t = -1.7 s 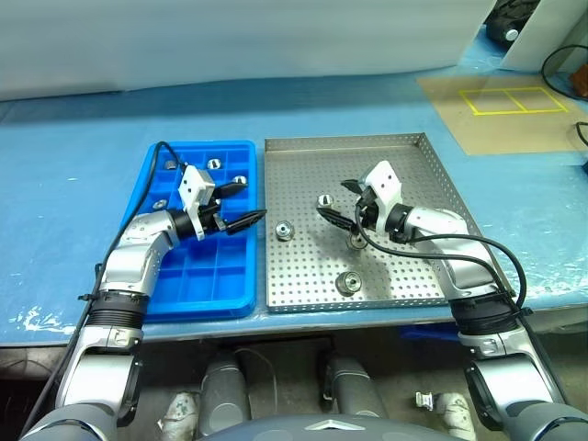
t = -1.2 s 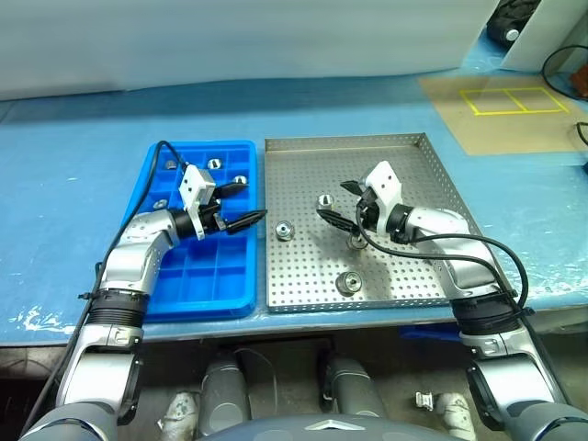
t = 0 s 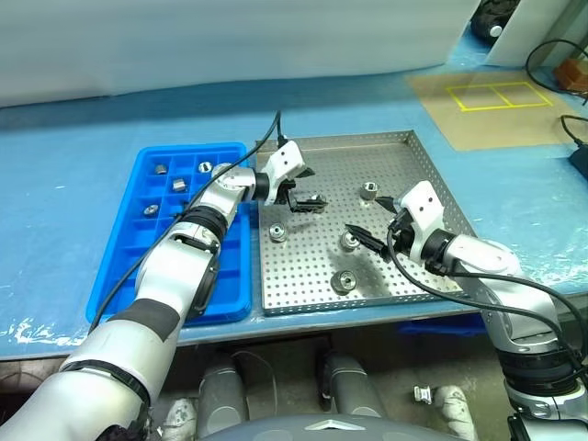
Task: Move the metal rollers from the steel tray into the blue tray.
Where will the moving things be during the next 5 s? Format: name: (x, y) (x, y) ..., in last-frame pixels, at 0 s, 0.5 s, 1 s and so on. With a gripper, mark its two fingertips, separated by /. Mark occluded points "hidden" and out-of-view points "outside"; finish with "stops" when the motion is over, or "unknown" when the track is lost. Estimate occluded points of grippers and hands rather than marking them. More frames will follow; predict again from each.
metal roller: (318, 203) (315, 202) (312, 201) (310, 200) (308, 199) (275, 200) (220, 208) (165, 217) (152, 234) (153, 238) (157, 242)
metal roller: (349, 241) (347, 240) (346, 239) (345, 239) (345, 239) (350, 241) (359, 246) (368, 250) (373, 253) (371, 252) (368, 249)
metal roller: (344, 281) (342, 281) (340, 280) (339, 280) (339, 280) (344, 282) (352, 285) (360, 289) (366, 291) (364, 290) (361, 287)
metal roller: (277, 232) (275, 232) (273, 232) (272, 232) (272, 232) hidden hidden hidden hidden (298, 230) (297, 229)
metal roller: (368, 190) (366, 189) (363, 189) (361, 188) (361, 188) (369, 191) (382, 194) (395, 198) (404, 201) (401, 200) (397, 198)
left gripper: (315, 173)/(328, 203) (314, 182)/(327, 207) (313, 190)/(325, 211) (312, 195)/(323, 212) (310, 192)/(320, 208) (275, 191)/(288, 207) (222, 200)/(237, 216) (169, 208)/(186, 224) (156, 224)/(172, 239) (156, 229)/(171, 243) (154, 223)/(175, 241)
right gripper: (374, 198)/(345, 224) (379, 198)/(348, 223) (383, 198)/(352, 222) (386, 197)/(354, 221) (386, 194)/(354, 219) (355, 192)/(328, 220) (304, 189)/(287, 223) (254, 186)/(246, 226) (247, 189)/(242, 228) (256, 189)/(248, 227) (261, 188)/(253, 227)

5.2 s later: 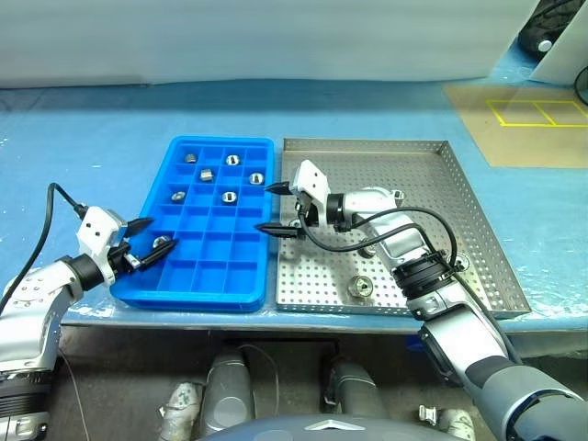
metal roller: (162, 244) (150, 253) (139, 261) (130, 268) (126, 272) (125, 274) (124, 276) (129, 271) (160, 250) (172, 242) (166, 244)
metal roller: (367, 248) (358, 244) (349, 240) (342, 237) (338, 236) (333, 223) (327, 210) (306, 179) (211, 194) (184, 200) (189, 209)
metal roller: (360, 287) (352, 284) (343, 281) (336, 279) (334, 277) (334, 278) (334, 278) (338, 279) (362, 288) stops
metal roller: (296, 228) (287, 230) (277, 232) (270, 233) hidden hidden hidden (269, 232) (297, 231) (306, 228) (302, 229)
metal roller: (396, 198) (383, 194) (369, 191) (358, 188) (354, 187) (353, 187) (352, 187) (358, 187) hidden (406, 201) (401, 198)
metal roller: (458, 263) hidden hidden (422, 240) (415, 238) hidden hidden (422, 241) hidden (467, 267) (464, 265)
left gripper: (154, 219)/(178, 240) (223, 217)/(239, 241) (291, 215)/(299, 242) (347, 217)/(351, 247) (349, 218)/(356, 247) (344, 208)/(350, 234) (338, 199)/(343, 222) (319, 167)/(322, 190) (220, 180)/(229, 202) (188, 188)/(202, 203) (191, 198)/(206, 213)
right gripper: (264, 188)/(254, 227) (313, 189)/(295, 223) (363, 190)/(336, 218) (409, 194)/(374, 219) (411, 199)/(376, 224) (402, 195)/(369, 221) (394, 191)/(361, 218) (361, 171)/(334, 201) (274, 165)/(259, 201) (251, 175)/(243, 213) (267, 178)/(256, 215)

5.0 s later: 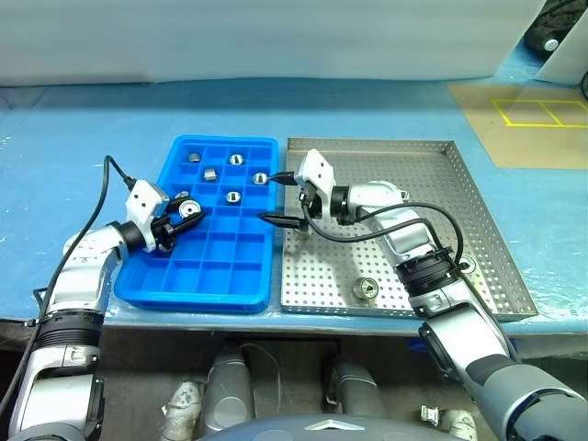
metal roller: (166, 244) (169, 243) hidden hidden (132, 270) (110, 288) (93, 306) (95, 306) stops
metal roller: (189, 209) (198, 217) hidden hidden (164, 239) (142, 253) (123, 266) (126, 266) stops
metal roller: (366, 289) (367, 289) (355, 286) (342, 281) (340, 280) (324, 276) (312, 273) (315, 275) (317, 275) (315, 275) (309, 270)
metal roller: (302, 229) (305, 230) (290, 230) (275, 230) (273, 232) hidden hidden hidden hidden hidden hidden
metal roller: (401, 198) hidden (378, 193) (364, 189) (361, 188) (338, 183) (319, 180) stops
metal roller: (464, 265) (467, 266) (447, 255) hidden hidden (396, 228) (383, 223) stops
left gripper: (191, 198)/(206, 213) (219, 166)/(237, 189) (281, 163)/(295, 188) (299, 180)/(303, 208) (341, 182)/(350, 209) (378, 204)/(386, 234) (358, 207)/(361, 241) (328, 231)/(320, 265) (333, 248)/(325, 282) (341, 255)/(334, 289) (327, 245)/(321, 277)
right gripper: (267, 178)/(256, 215) (277, 173)/(263, 209) (343, 173)/(319, 202) (383, 184)/(352, 211) (405, 185)/(368, 210) (460, 186)/(413, 205) (455, 197)/(410, 214) (433, 201)/(391, 219) (408, 220)/(374, 248) (398, 229)/(369, 262) (399, 231)/(370, 264)

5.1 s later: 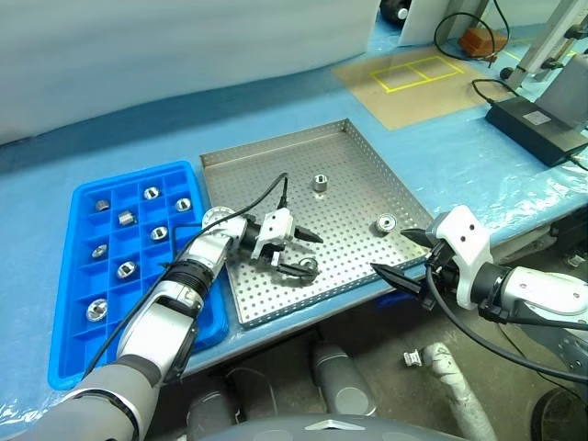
metal roller: (96, 310) (93, 316) (88, 321) (87, 320) hidden (166, 251) (170, 247) (169, 248) (170, 246) hidden hidden
metal roller: (126, 270) (122, 275) (118, 278) (118, 277) hidden hidden (200, 223) (201, 223) (203, 221) hidden hidden
metal roller: (307, 269) (304, 268) (299, 266) (304, 219) (239, 211) (191, 227) (179, 266) (178, 279) (190, 277) (181, 283) (178, 285)
metal roller: hidden hidden hidden (235, 243) (268, 237) (302, 233) (304, 234) (304, 234) (306, 231) (293, 231) (291, 230)
metal roller: (320, 183) (316, 184) (309, 183) (314, 182) (336, 185) hidden hidden hidden hidden (385, 196) (385, 196)
metal roller: (385, 223) (380, 223) (372, 220) (379, 223) hidden hidden (467, 267) (467, 267) hidden hidden hidden
left gripper: (323, 242)/(318, 274) (329, 260)/(320, 292) (320, 262)/(316, 282) (324, 207)/(326, 228) (256, 197)/(263, 217) (207, 209)/(218, 229) (196, 248)/(205, 268) (199, 251)/(208, 272) (223, 194)/(238, 225) (259, 205)/(270, 235) (265, 211)/(274, 240)
right gripper: (400, 232)/(370, 264) (402, 230)/(371, 260) (401, 228)/(370, 260) (383, 214)/(356, 247) (314, 187)/(298, 226) (256, 189)/(252, 231) (248, 197)/(248, 241) (253, 196)/(253, 239) (270, 192)/(266, 233) (300, 198)/(290, 235) (301, 204)/(288, 235)

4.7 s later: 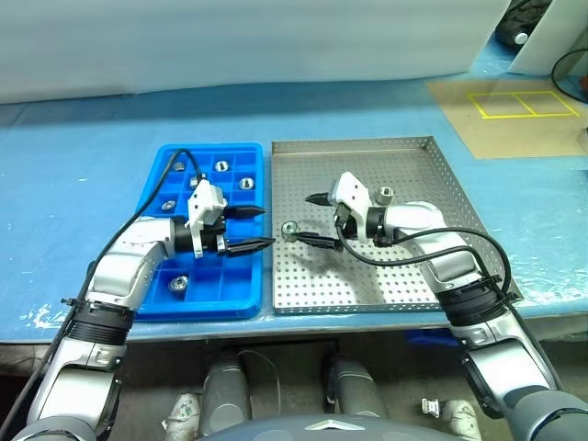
metal roller: (178, 285) (179, 284) (179, 284) (180, 283) (182, 283) (186, 280) (191, 276) (193, 275) hidden hidden (169, 290)
metal roller: (290, 231) (291, 230) (292, 230) (278, 222) (254, 214) (231, 218) (221, 238) (222, 247) (209, 256) (201, 263) (202, 263)
metal roller: (385, 196) (386, 196) (387, 197) (388, 197) (391, 198) (396, 200) (403, 202) (403, 202) (384, 194) (371, 191) (371, 194)
metal roller: hidden hidden (449, 257) (451, 258) (453, 261) (458, 264) (465, 269) (464, 270) (443, 258) (428, 251) (424, 252)
left gripper: (267, 210)/(276, 240) (263, 212)/(272, 241) (258, 213)/(269, 241) (239, 210)/(251, 238) (210, 205)/(225, 233) (187, 210)/(206, 237) (180, 218)/(202, 246) (199, 209)/(218, 238) (259, 198)/(272, 227) (295, 193)/(303, 223) (293, 198)/(299, 227)
right gripper: (304, 198)/(291, 234) (299, 208)/(286, 236) (293, 218)/(281, 238) (278, 212)/(267, 231) (253, 203)/(242, 225) (229, 208)/(221, 230) (216, 220)/(209, 248) (236, 207)/(228, 237) (323, 181)/(304, 196) (375, 173)/(353, 181) (376, 184)/(359, 195)

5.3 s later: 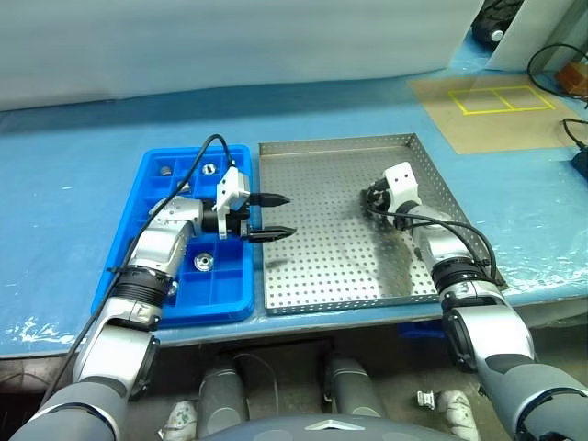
metal roller: hidden hidden (151, 255) (161, 249) hidden hidden (130, 270) (117, 282) stops
metal roller: hidden (166, 235) (185, 227) (193, 222) (195, 221) hidden (161, 239) (148, 248) stops
metal roller: (170, 289) (162, 294) (176, 285) (183, 279) (185, 278) (174, 286) hidden hidden hidden hidden hidden
metal roller: (204, 262) (197, 264) (212, 257) (219, 254) (220, 254) (209, 258) hidden hidden hidden hidden hidden
metal roller: (374, 195) (350, 186) (268, 197) (249, 209) (251, 221) (242, 223) hidden hidden hidden hidden hidden
metal roller: hidden hidden (450, 260) (459, 267) (460, 268) (440, 260) (420, 244) (407, 236) stops
left gripper: (290, 200)/(297, 230) (266, 192)/(273, 221) (206, 205)/(220, 234) (198, 213)/(214, 241) (208, 205)/(224, 233) (264, 195)/(274, 223) (326, 208)/(329, 239) (332, 220)/(334, 253) (322, 222)/(325, 254) (318, 223)/(321, 254) (314, 223)/(318, 254)
right gripper: (378, 185)/(362, 195) (353, 178)/(335, 189) (264, 186)/(254, 209) (242, 200)/(237, 222) (251, 183)/(243, 218) (325, 175)/(306, 206) (404, 193)/(372, 217) (439, 213)/(406, 230) (418, 223)/(392, 234) (418, 221)/(397, 233) (419, 219)/(402, 233)

